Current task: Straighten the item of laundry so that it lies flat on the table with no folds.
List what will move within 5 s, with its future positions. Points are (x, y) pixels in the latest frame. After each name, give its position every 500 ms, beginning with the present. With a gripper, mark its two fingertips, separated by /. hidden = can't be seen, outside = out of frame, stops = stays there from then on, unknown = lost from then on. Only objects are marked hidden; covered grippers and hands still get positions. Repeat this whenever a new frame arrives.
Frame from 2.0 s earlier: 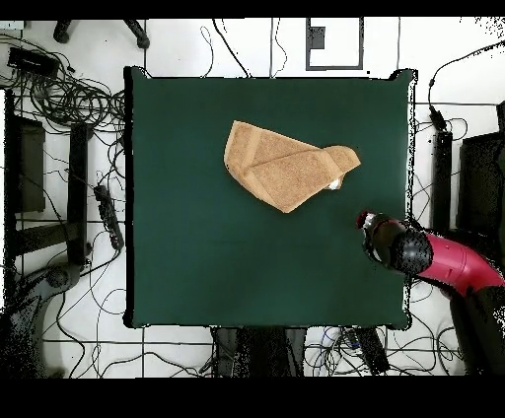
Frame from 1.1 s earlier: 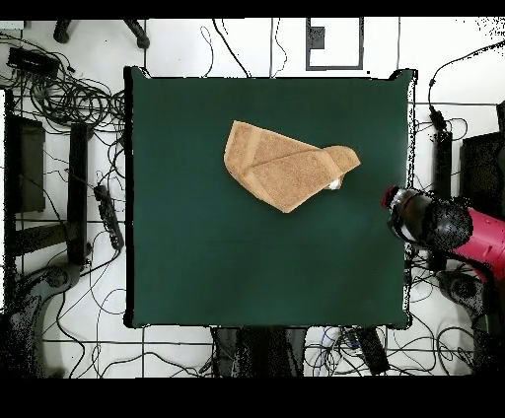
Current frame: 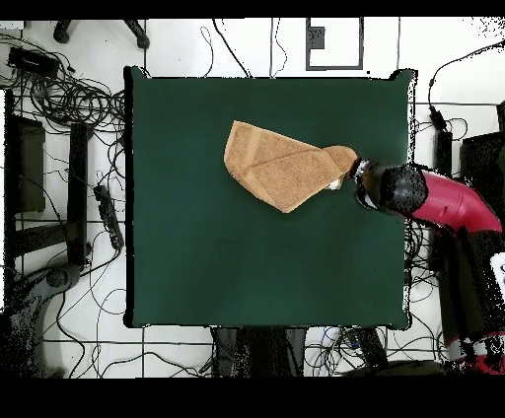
gripper: (360, 165)/(375, 171) (362, 151)/(375, 158) (369, 147)/(382, 155) (361, 156)/(374, 163) (361, 155)/(374, 162) (368, 148)/(382, 156) (380, 133)/(394, 142) (374, 129)/(389, 138) (369, 128)/(384, 137) (367, 132)/(381, 141) (361, 140)/(375, 148)

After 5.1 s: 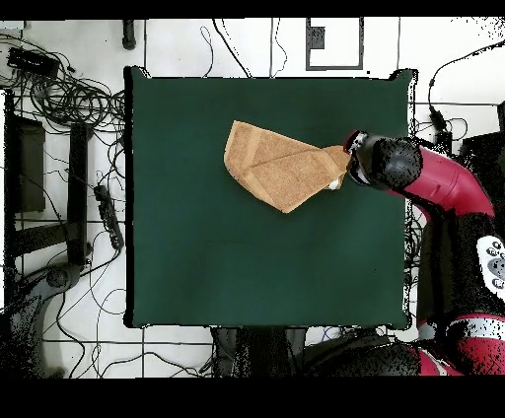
gripper: (360, 142)/(374, 150) (358, 145)/(371, 153) (355, 144)/(368, 152) (345, 154)/(357, 162) (344, 157)/(357, 164) (348, 160)/(348, 160) (350, 162)/(350, 162) (351, 162)/(364, 170) (352, 161)/(365, 168) (352, 160)/(365, 167) (354, 159)/(354, 159)

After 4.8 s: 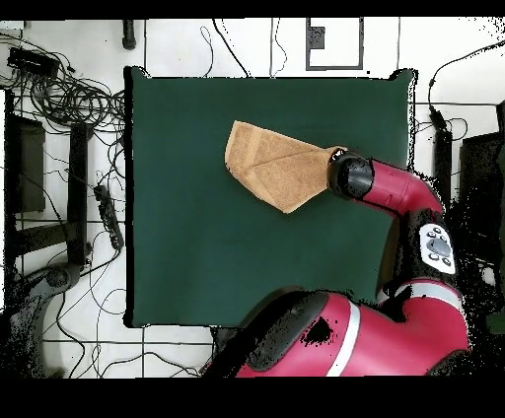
tan towel: (285, 165) (286, 164) (286, 164) (288, 164) (291, 164) (295, 163) stops
gripper: (352, 159)/(355, 161) (354, 159)/(354, 159) (356, 160)/(366, 165) (358, 156)/(371, 164) (361, 148)/(374, 156) (363, 142)/(363, 142) (364, 141)/(364, 141) (367, 149)/(367, 149) (389, 182)/(389, 182) (406, 199)/(406, 199) (386, 185)/(397, 196)

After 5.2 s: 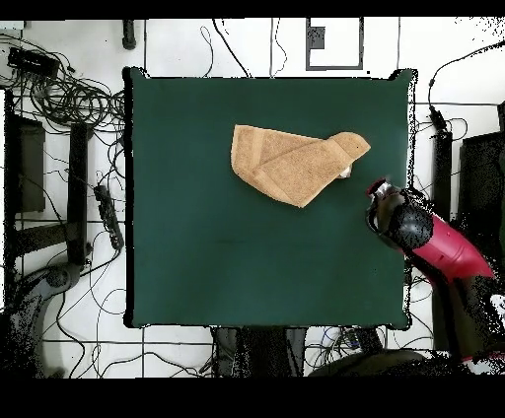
gripper: (384, 185)/(394, 195) (383, 183)/(395, 194) (386, 182)/(398, 193) (384, 173)/(396, 184) (381, 164)/(394, 174) (381, 160)/(393, 170) (377, 151)/(390, 161) (366, 142)/(379, 151) (354, 139)/(367, 148) (350, 138)/(362, 147) (351, 138)/(362, 146)

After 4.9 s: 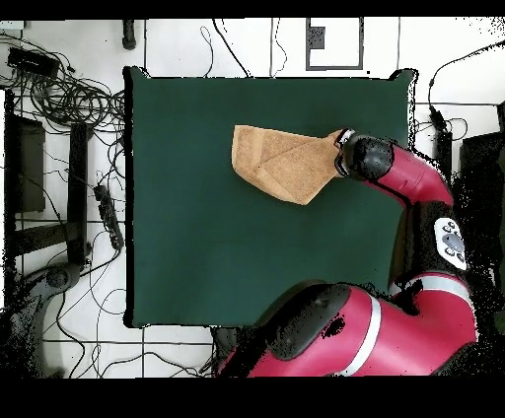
tan towel: (296, 162) (296, 161) (296, 161) (295, 164) (316, 175) (325, 181) (324, 182) (322, 182) (320, 184) (321, 187) (322, 188)
gripper: (351, 138)/(362, 147) (356, 139)/(356, 139) (356, 139)/(356, 139) (361, 150)/(361, 150) (394, 186)/(394, 186) (402, 214)/(402, 214) (383, 223)/(383, 223) (362, 229)/(362, 229) (348, 232)/(348, 232) (350, 233)/(355, 239) (355, 235)/(366, 248)

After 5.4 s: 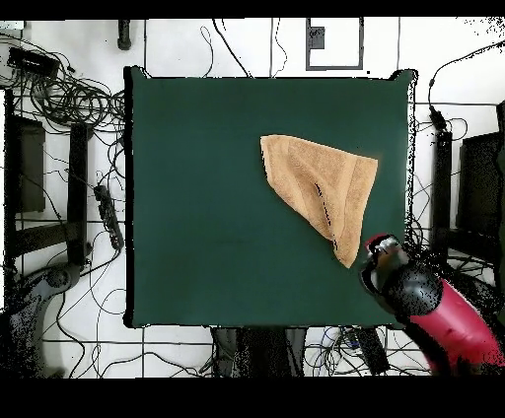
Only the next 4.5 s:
gripper: (383, 241)/(393, 255) (444, 267)/(452, 283) (467, 277)/(476, 292) (460, 256)/(472, 269) (456, 236)/(469, 248) (455, 215)/(469, 227) (443, 186)/(458, 196) (422, 157)/(437, 166) (400, 128)/(416, 136) (381, 114)/(397, 121)

